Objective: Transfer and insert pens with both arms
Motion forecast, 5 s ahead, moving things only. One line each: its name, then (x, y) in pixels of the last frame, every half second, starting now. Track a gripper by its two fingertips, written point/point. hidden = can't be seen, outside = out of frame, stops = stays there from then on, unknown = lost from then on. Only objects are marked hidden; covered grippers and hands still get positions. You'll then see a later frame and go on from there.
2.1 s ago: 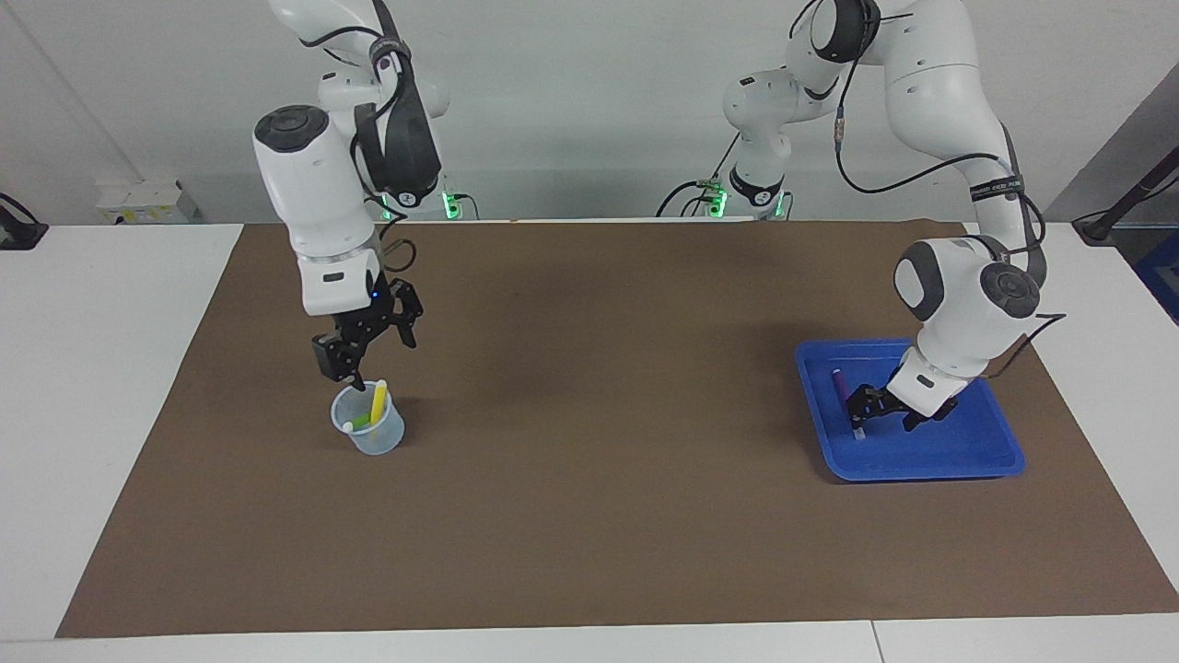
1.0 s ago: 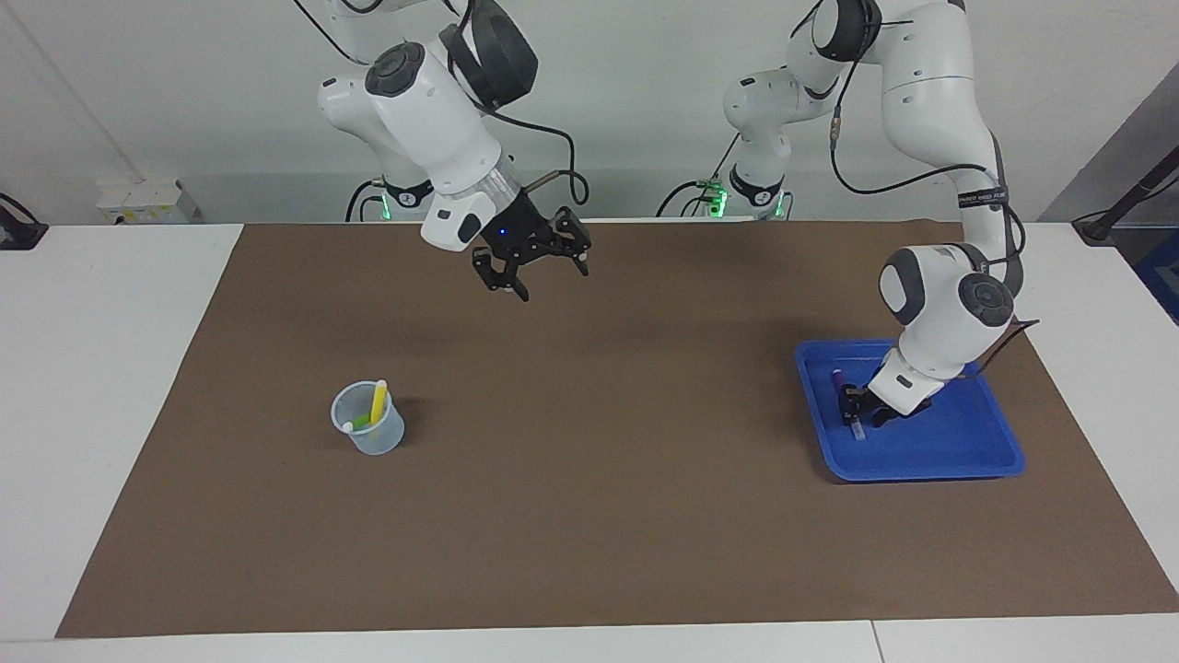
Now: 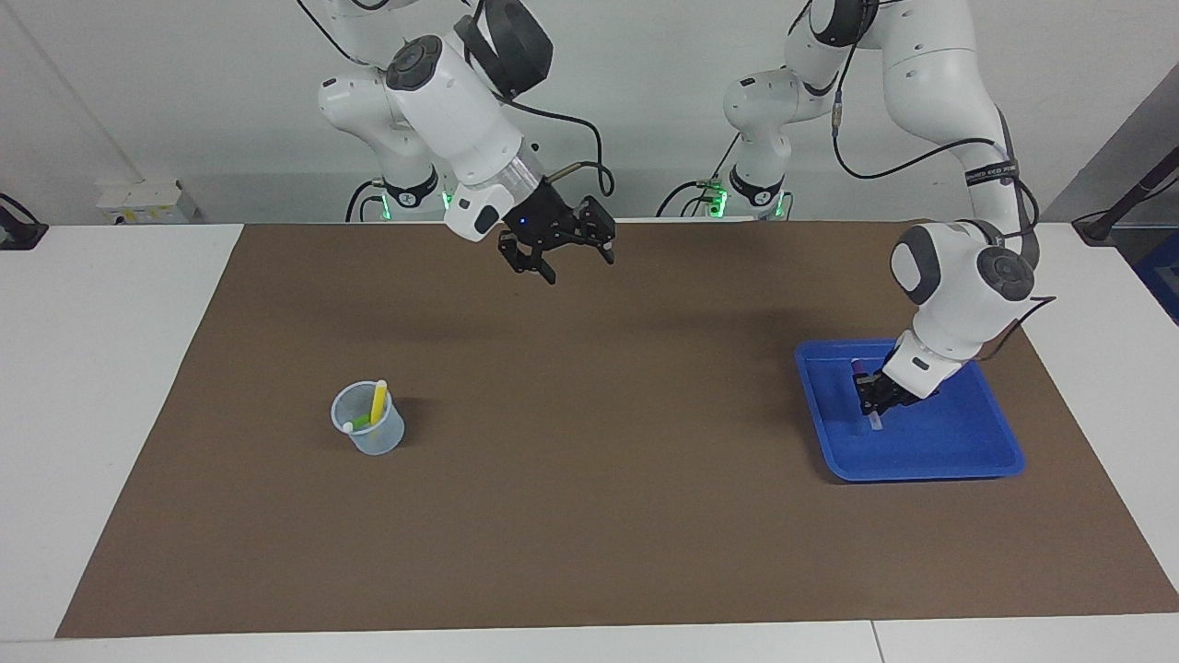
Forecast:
purple pen: (866, 396) (879, 391) (855, 379) (753, 358) (705, 347) (653, 330) (642, 315) (638, 308) (639, 308) (638, 306) (591, 317)
robot's left gripper: (871, 412)/(880, 412) (882, 407)/(891, 406) (830, 389)/(835, 385) (766, 378)/(768, 372) (701, 364)/(702, 356) (665, 350)/(666, 342) (653, 330)/(654, 321) (651, 328)/(652, 319) (654, 329)/(655, 320) (654, 333)/(655, 314) (707, 354)/(715, 312)
robot's right gripper: (557, 279)/(611, 260) (569, 274)/(623, 257) (586, 270)/(639, 256) (595, 271)/(647, 259) (609, 280)/(657, 268) (608, 295)/(654, 282) (614, 305)/(653, 293) (624, 306)/(648, 298) (630, 307)/(638, 304) (630, 306)/(639, 303) (595, 313)/(605, 309)

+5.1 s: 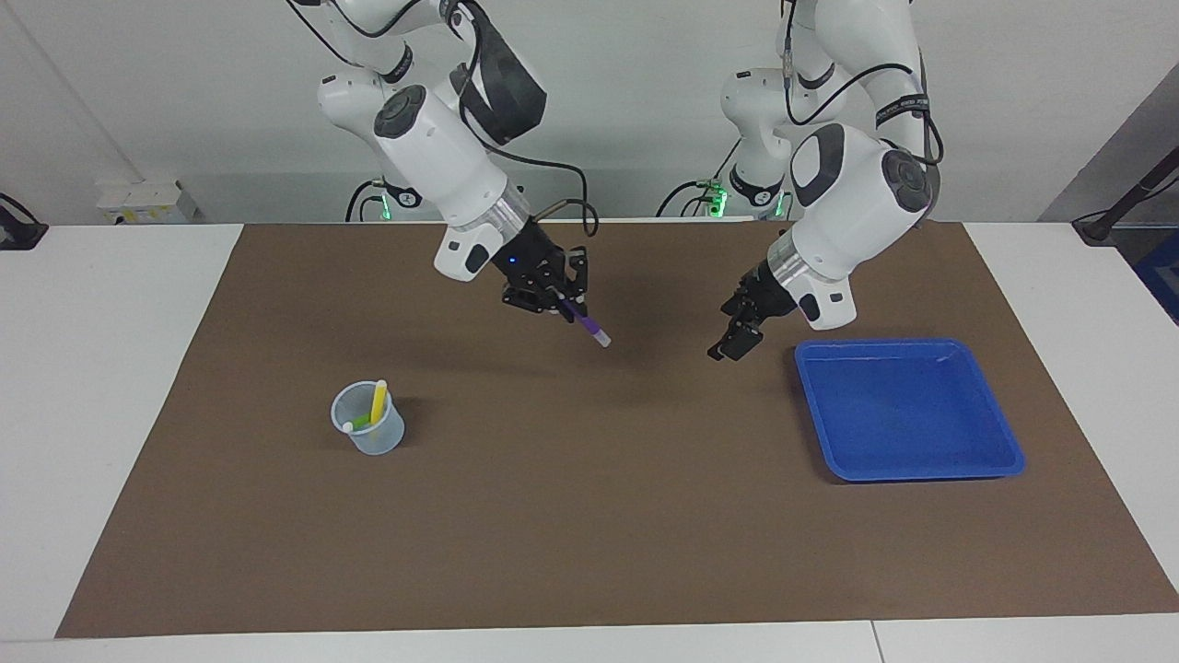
purple pen: (582, 319) (454, 350) (378, 383) (364, 406) (364, 417) stops
robot's left gripper: (714, 357)/(725, 315) (768, 354)/(802, 330) (835, 334)/(891, 326) (850, 254)/(914, 247) (902, 250)/(969, 250) (873, 251)/(934, 249) stops
robot's right gripper: (576, 318)/(587, 313) (453, 352)/(463, 345) (372, 382)/(381, 374) (361, 400)/(369, 393) (352, 408)/(377, 385) (367, 346)/(418, 310) (388, 286)/(448, 260) (376, 264)/(439, 239) (345, 247)/(410, 223) stops

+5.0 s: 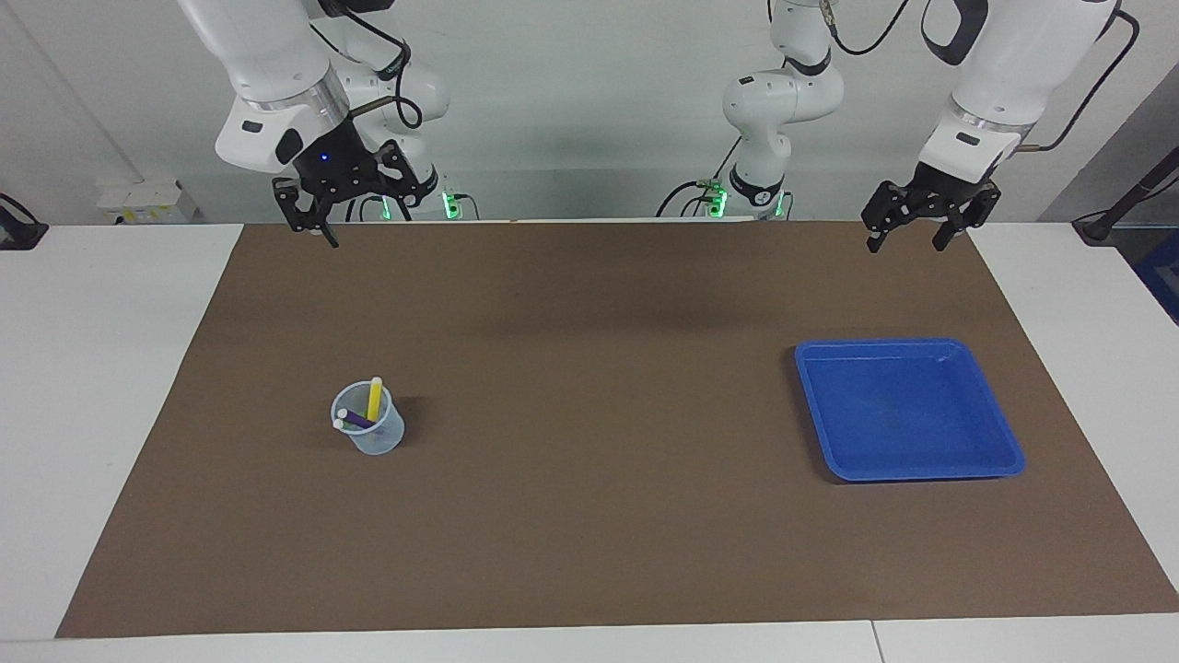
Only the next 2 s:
robot's right gripper: (338, 241)/(405, 218) (324, 242)/(393, 222) (320, 241)/(390, 225) (299, 243)/(370, 228) (286, 243)/(358, 230)

